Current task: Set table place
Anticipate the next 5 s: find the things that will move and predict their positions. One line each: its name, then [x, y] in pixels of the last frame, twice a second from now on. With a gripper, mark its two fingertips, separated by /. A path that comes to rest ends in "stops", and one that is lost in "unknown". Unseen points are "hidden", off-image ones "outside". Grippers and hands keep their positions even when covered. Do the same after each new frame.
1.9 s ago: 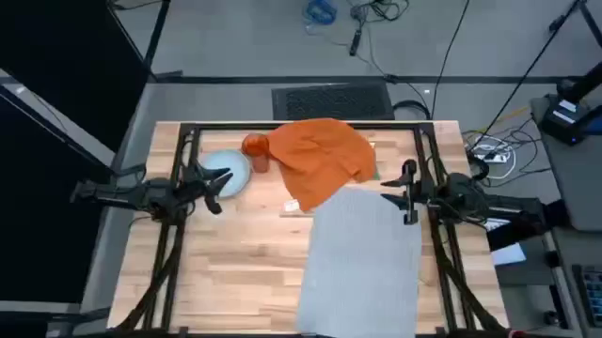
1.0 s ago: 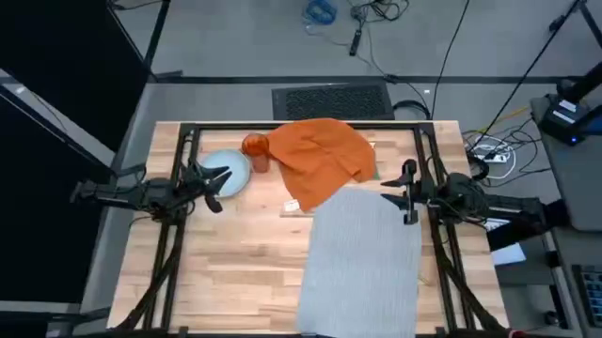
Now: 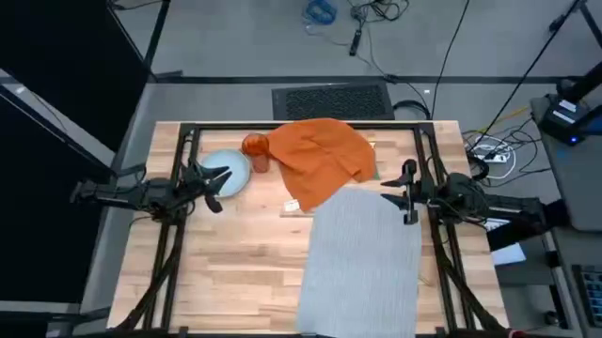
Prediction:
left gripper: [229, 167]/[232, 173] [230, 168]/[233, 174] [233, 151]/[236, 158] [240, 124]/[239, 140] [246, 137]/[246, 153] [261, 139]/[262, 156] [263, 141]/[265, 161] [263, 144]/[263, 166] [263, 147]/[266, 168] [258, 146]/[260, 167] [256, 146]/[257, 167]
right gripper: [380, 184]/[380, 194] [381, 183]/[381, 194] [384, 166]/[383, 177] [350, 147]/[348, 159] [349, 157]/[347, 168] [353, 177]/[352, 188] [348, 197]/[350, 207] stops

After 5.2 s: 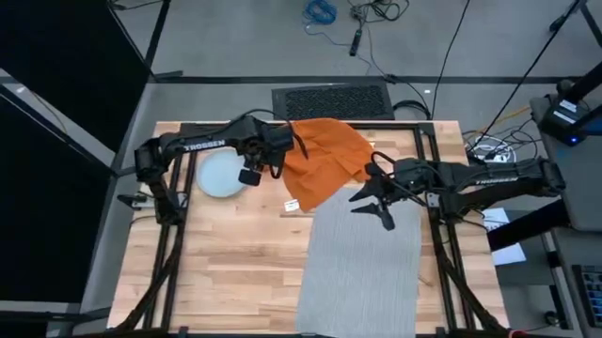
translucent orange cup: [257, 153] [257, 153] [257, 152] [260, 147] [269, 150] [278, 153] [270, 138] [255, 122] [244, 121] [234, 120] [230, 125]
left gripper: [256, 146]/[258, 166] [256, 147]/[258, 165] [256, 148]/[258, 161] [260, 143]/[262, 156] [269, 146]/[271, 159] [277, 148]/[280, 161] [268, 134]/[273, 146] [252, 118]/[259, 130] [241, 117]/[249, 128] [231, 116]/[239, 126] [227, 121]/[236, 131]
right gripper: [348, 201]/[351, 211] [349, 205]/[352, 215] [350, 205]/[353, 216] [348, 211]/[351, 221] [344, 222]/[346, 232] [339, 234]/[341, 243] [338, 240]/[340, 250] [338, 241]/[340, 251] [337, 239]/[338, 250] stops

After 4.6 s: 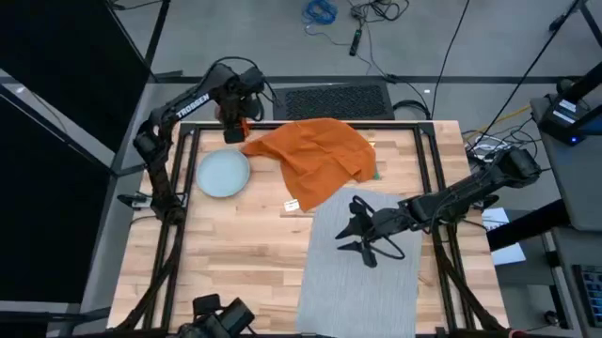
translucent orange cup: [232, 119] [230, 126] stops
left gripper: [229, 115]/[237, 126] [227, 122]/[235, 132] [225, 126]/[234, 136] [224, 124]/[236, 138] [224, 122]/[239, 139] [225, 117]/[240, 134] [238, 124]/[248, 143] [262, 145]/[269, 165] [287, 166]/[290, 188] [301, 180]/[301, 202] [306, 193]/[305, 215]
right gripper: [335, 238]/[337, 248] [334, 238]/[336, 248] [334, 238]/[336, 248] [334, 238]/[336, 248] [334, 238]/[336, 248] [334, 238]/[336, 248] [332, 238]/[335, 248] [334, 228]/[336, 238] [342, 212]/[342, 223] [364, 187]/[363, 198] [370, 180]/[369, 190]

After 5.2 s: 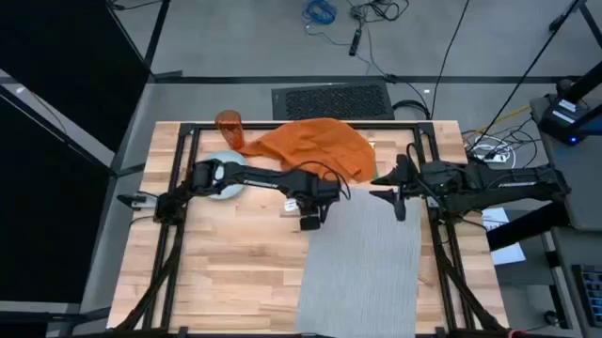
left gripper: [305, 192]/[305, 214] [304, 193]/[304, 214] [302, 199]/[302, 211] [301, 202]/[301, 207] [295, 201]/[295, 205] [287, 200]/[287, 203] [281, 197]/[281, 201] [276, 195]/[276, 198] [270, 193]/[270, 197] [265, 191]/[265, 195] [263, 191]/[263, 194]

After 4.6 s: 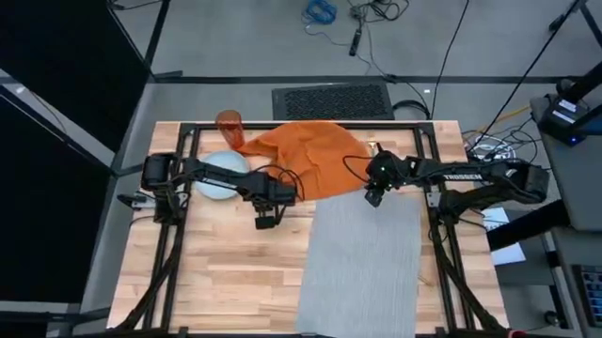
left gripper: [263, 191]/[263, 194] [263, 191]/[263, 194] [263, 191]/[263, 194] [264, 186]/[264, 190] [264, 179]/[265, 182] [261, 167]/[263, 170] [245, 150]/[248, 152] [232, 137]/[235, 139] [228, 127]/[230, 129] [225, 118]/[227, 121] [223, 109]/[225, 113]
right gripper: [368, 175]/[363, 187] [365, 173]/[361, 184] [363, 172]/[358, 181] [361, 172]/[357, 179] [358, 172]/[355, 176] [355, 166]/[353, 169] [357, 155]/[355, 158] [362, 141]/[360, 144] [371, 132]/[369, 135] [381, 125]/[379, 129] [390, 118]/[388, 122]

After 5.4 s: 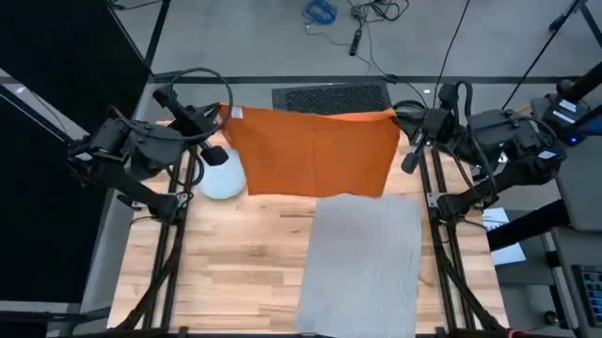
orange cloth napkin: [312, 150] [311, 153] [314, 155] [317, 170] [319, 186] [318, 189] [318, 197] [320, 212] [323, 207] [325, 193] [324, 198]
left gripper: [220, 103]/[222, 107] [222, 114]/[224, 117] [219, 114]/[221, 117] [221, 128]/[222, 132] [222, 143]/[224, 146] [224, 152]/[226, 156] [226, 163]/[228, 167] [228, 176]/[230, 180] [230, 161]/[232, 165] [232, 140]/[235, 144] [240, 163]/[242, 167]
right gripper: [393, 115]/[391, 118] [393, 126]/[391, 130] [397, 131]/[395, 135] [401, 145]/[399, 150] [404, 160]/[403, 165] [403, 167]/[401, 173] [404, 178]/[402, 184] [407, 193]/[406, 199] [410, 178]/[409, 184] [410, 155]/[409, 160] [397, 181]/[396, 186]

